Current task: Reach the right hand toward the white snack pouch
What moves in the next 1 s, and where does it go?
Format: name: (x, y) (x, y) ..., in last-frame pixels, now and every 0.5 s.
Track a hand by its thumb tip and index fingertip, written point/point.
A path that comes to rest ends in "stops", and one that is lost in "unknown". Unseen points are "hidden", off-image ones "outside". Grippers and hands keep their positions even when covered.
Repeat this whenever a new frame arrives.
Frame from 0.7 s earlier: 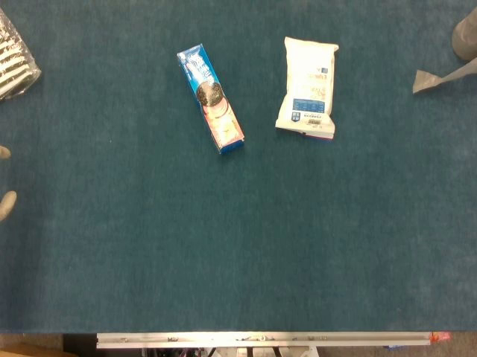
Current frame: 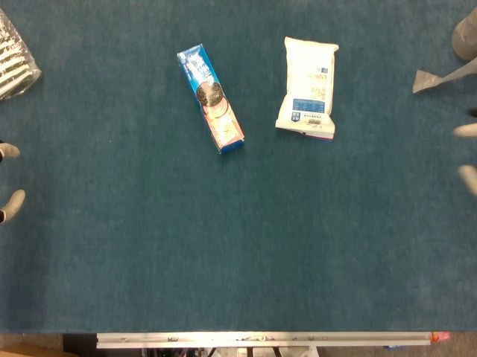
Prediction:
left robot hand: (21, 193)/(17, 153) (5, 196)/(3, 155) (2, 197)/(0, 156)
right robot hand: (462, 168)/(455, 132) (349, 169)/(362, 168) (301, 177)/(338, 183)

